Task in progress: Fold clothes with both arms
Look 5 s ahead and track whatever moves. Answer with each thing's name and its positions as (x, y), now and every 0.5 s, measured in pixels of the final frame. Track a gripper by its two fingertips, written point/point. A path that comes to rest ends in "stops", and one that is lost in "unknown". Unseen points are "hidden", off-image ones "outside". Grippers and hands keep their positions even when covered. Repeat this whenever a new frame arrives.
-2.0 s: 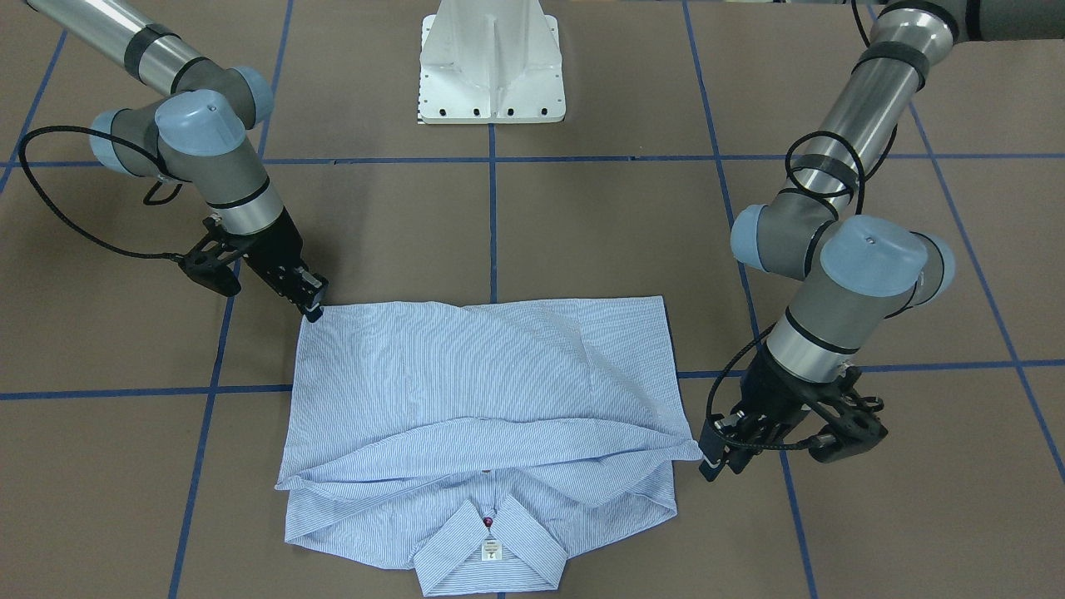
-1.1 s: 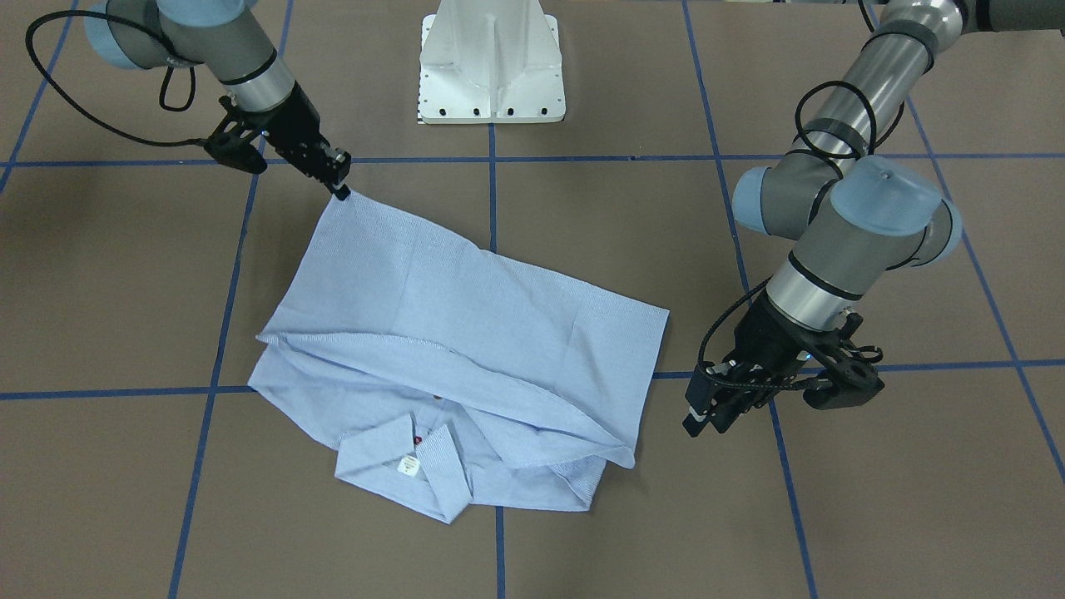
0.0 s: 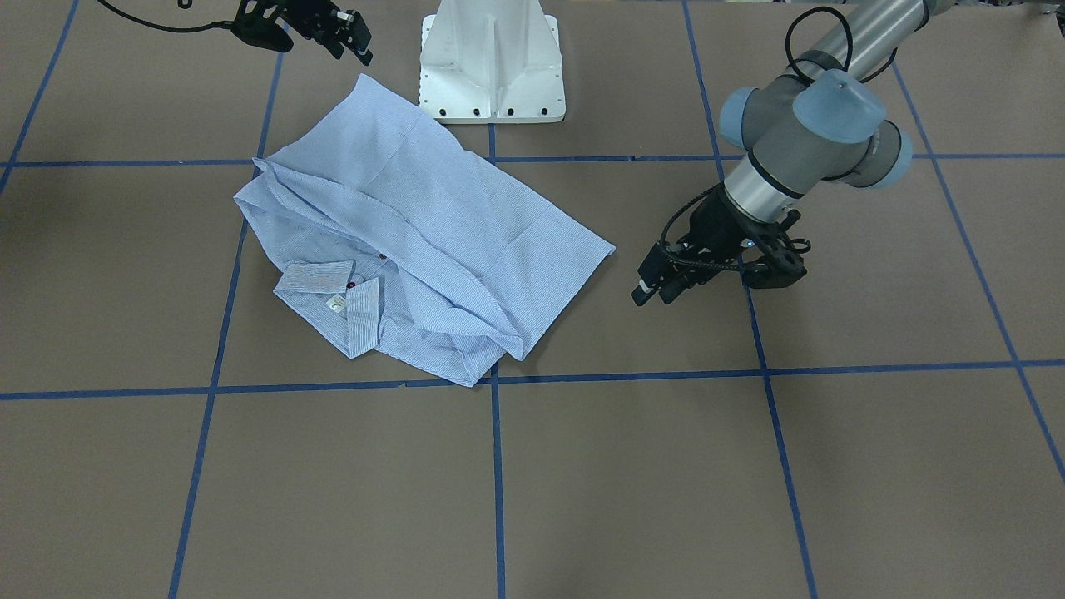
light blue striped shirt: (416, 241) (416, 241) (416, 241) (416, 241) (416, 241) (416, 241) (438, 269) (463, 300) (488, 332) (494, 339) (494, 339)
robot's left gripper: (661, 304)/(636, 305) (624, 270)/(599, 272) (625, 259)/(601, 262) (621, 252)/(597, 255) (612, 248)/(595, 250) (601, 249)/(601, 249) (620, 313)/(620, 313) (632, 448)/(631, 448) (617, 468)/(602, 470) (662, 372)/(634, 372) (692, 345)/(664, 344)
robot's right gripper: (369, 65)/(343, 59) (363, 119)/(325, 107) (373, 152)/(336, 139) (374, 151)/(337, 139) (375, 149)/(338, 137) (374, 149)/(337, 136) (374, 149)/(337, 136) (375, 153)/(339, 141) (408, 189)/(371, 177) (431, 198)/(387, 188) (458, 179)/(406, 178)

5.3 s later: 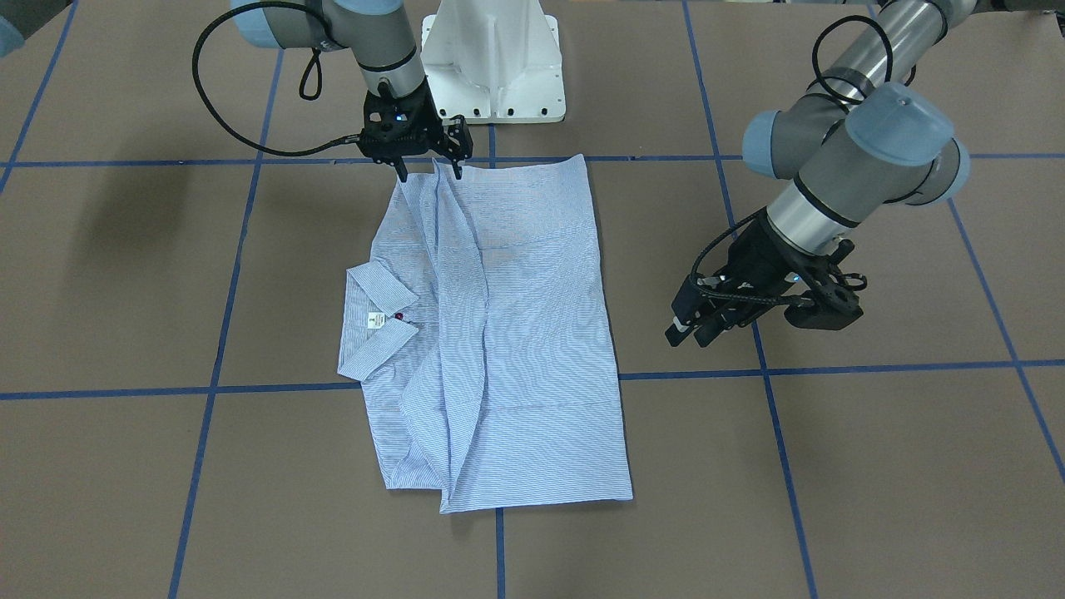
robot's right gripper: (458, 178)/(407, 181) (455, 181)/(415, 187) (452, 181)/(425, 185) (434, 184)/(433, 184) (398, 174)/(398, 174) (397, 169)/(396, 169) (415, 164)/(377, 164) (414, 173)/(381, 161) (414, 186)/(388, 172) stops

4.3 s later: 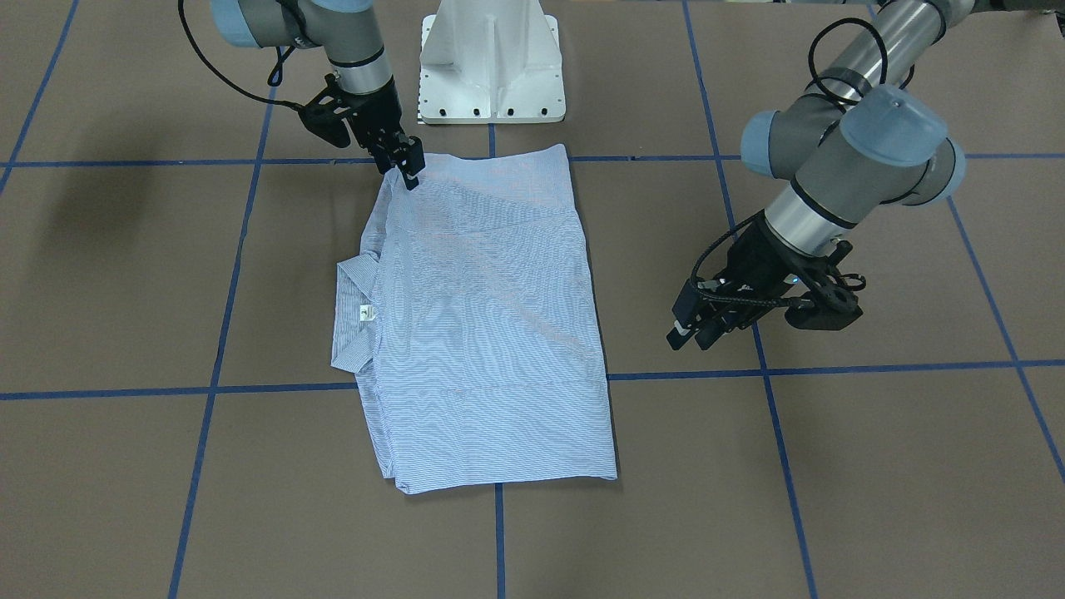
robot's left gripper: (698, 346)/(671, 346) (697, 346)/(670, 345) (697, 346)/(671, 345) (698, 345)/(671, 344) (698, 344)/(672, 345) (643, 259)/(623, 260) (604, 195)/(582, 197) (588, 178)/(567, 179) (579, 164)/(560, 165) (574, 159)/(557, 160) (565, 159)/(564, 159)
robot's right gripper: (413, 189)/(387, 174) (406, 190)/(379, 174) (409, 189)/(382, 174) (401, 184)/(397, 182) (403, 175)/(402, 175) (404, 172)/(403, 171) stops

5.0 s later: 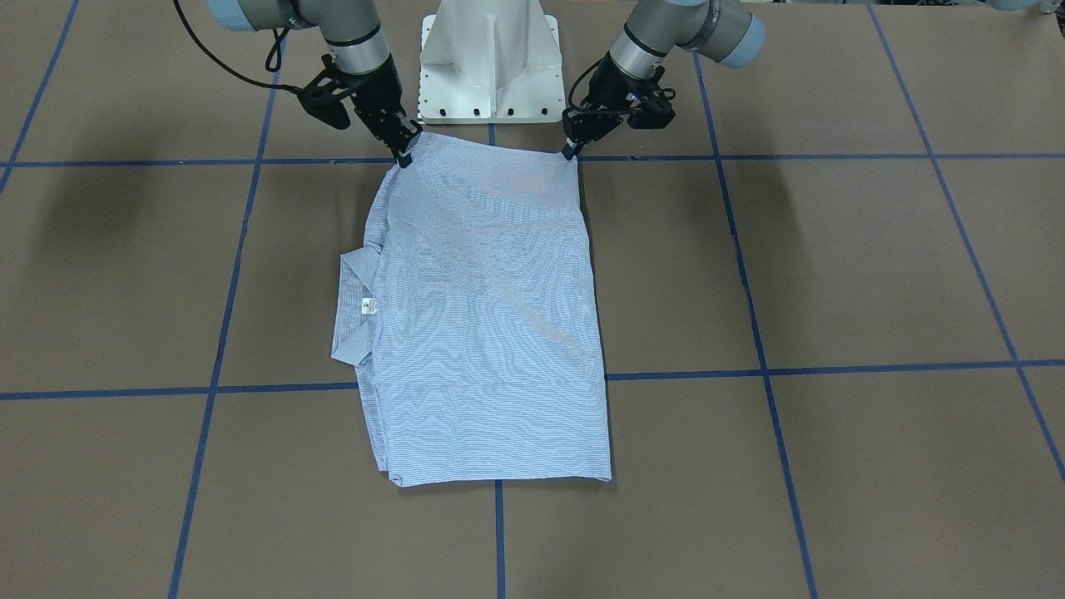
light blue striped shirt: (481, 318) (479, 287) (478, 256) (480, 263) (483, 283) (485, 305) (487, 329) (488, 353) (489, 369) stops
robot's left gripper: (565, 159)/(565, 159) (555, 122)/(554, 122) (551, 77)/(551, 77) (554, 71)/(554, 71) (567, 148)/(567, 148) (578, 228)/(578, 229) (586, 284)/(586, 284) (588, 340)/(588, 340) (609, 423)/(604, 425) (647, 451)/(620, 468) (718, 430)/(682, 432)
robot's right gripper: (406, 167)/(405, 166) (407, 152)/(406, 151) (389, 105)/(388, 104) (388, 141)/(387, 141) (388, 199)/(386, 198) (391, 242)/(389, 241) (397, 292)/(396, 291) (401, 348)/(399, 345) (405, 434)/(381, 412) (381, 466)/(337, 423) (333, 447)/(284, 415)

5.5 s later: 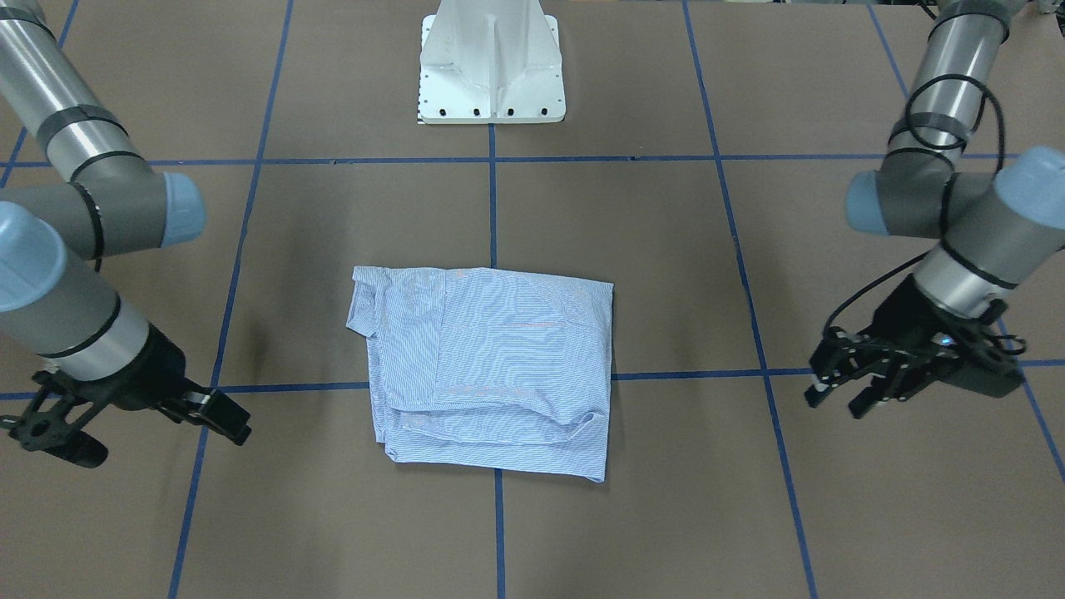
robot's left gripper: (922, 405)/(879, 391) outside outside outside outside outside outside outside stops
robot's right gripper: (187, 433)/(127, 420) outside outside outside outside outside outside outside outside outside outside

